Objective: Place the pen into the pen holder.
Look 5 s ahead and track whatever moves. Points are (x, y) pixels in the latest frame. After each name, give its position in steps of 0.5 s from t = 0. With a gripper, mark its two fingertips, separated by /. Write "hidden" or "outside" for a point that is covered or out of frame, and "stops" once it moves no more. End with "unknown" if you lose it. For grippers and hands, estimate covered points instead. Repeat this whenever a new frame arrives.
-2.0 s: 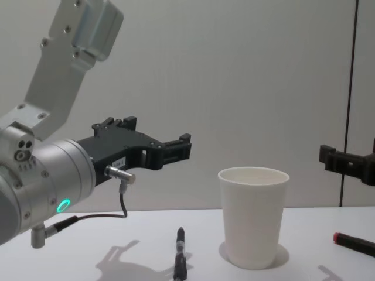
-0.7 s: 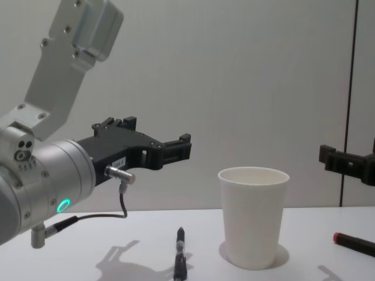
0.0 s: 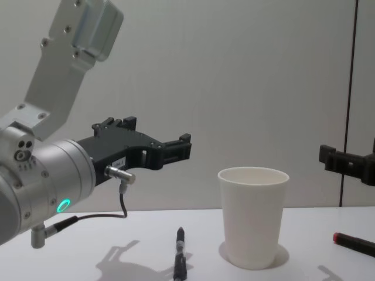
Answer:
right gripper: (323, 153)/(374, 144) (323, 153)/(374, 144) (323, 153)/(374, 144) (323, 153)/(374, 144) (322, 147)/(369, 134) (321, 138)/(361, 121) (326, 151)/(362, 133) (336, 179)/(367, 162) (346, 207)/(373, 191) (340, 220)/(368, 204) (332, 229)/(360, 213)

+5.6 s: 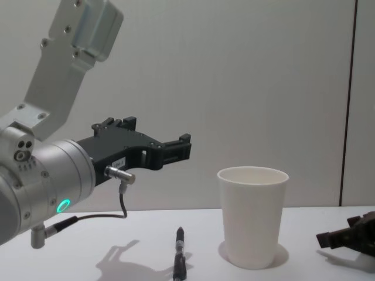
right gripper: (321, 241)/(351, 223) (321, 242)/(352, 226) (325, 246)/(355, 231) (327, 246)/(354, 233) (328, 246)/(354, 233) (330, 245)/(352, 234) (331, 245)/(351, 235) (333, 244)/(350, 235) (335, 244)/(349, 236) (338, 243)/(347, 237) (339, 242)/(346, 238)

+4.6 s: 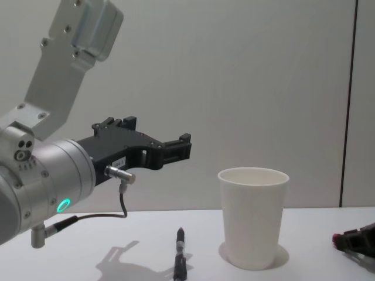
black marker with red ends: (371, 249) (371, 249) (371, 249) (371, 249) (371, 249) (371, 249) (370, 248) (369, 248) (352, 209) (341, 166) (333, 132)
right gripper: (338, 243)/(347, 237) (339, 242)/(346, 238) (339, 242)/(346, 238) (339, 242)/(346, 238) (339, 242)/(346, 238) (339, 242)/(346, 238) (337, 241)/(344, 236) (335, 239)/(342, 235) (313, 193)/(320, 188) (302, 144)/(310, 140) (298, 106)/(307, 102)

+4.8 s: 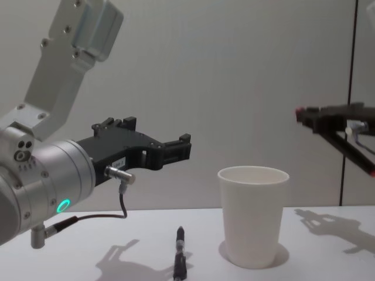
black marker with red ends: (336, 142) (327, 117) (318, 93) (298, 76) (254, 76) (233, 79) (242, 76) (252, 82) (254, 93) (253, 103) (247, 113)
right gripper: (300, 117)/(309, 113) (294, 90)/(303, 86) (288, 63)/(298, 60) (269, 44)/(279, 41) (222, 40)/(233, 37) (200, 39)/(211, 36) (212, 36)/(224, 32) (224, 41)/(237, 37) (227, 52)/(239, 48) (223, 62)/(235, 58) (216, 72)/(228, 68)

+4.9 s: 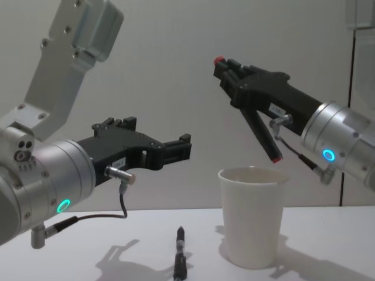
black marker with red ends: (248, 110) (239, 124) (241, 138) (236, 188) (248, 198) stops
right gripper: (218, 70)/(230, 66) (208, 84)/(220, 80) (209, 97)/(220, 93) (200, 101)/(226, 94) (193, 105)/(234, 94) (192, 105)/(233, 93) (234, 71)/(275, 59) (277, 36)/(318, 25) (304, 31)/(346, 20) (307, 68)/(353, 58) (311, 105)/(360, 96)

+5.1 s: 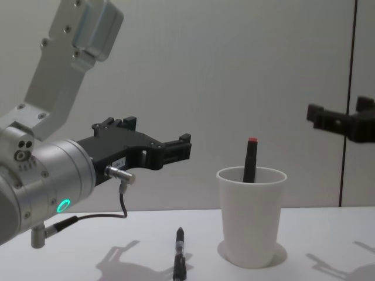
right gripper: (312, 112)/(361, 104) (317, 131)/(367, 122) (322, 150)/(374, 140) (323, 153)/(374, 144) stops

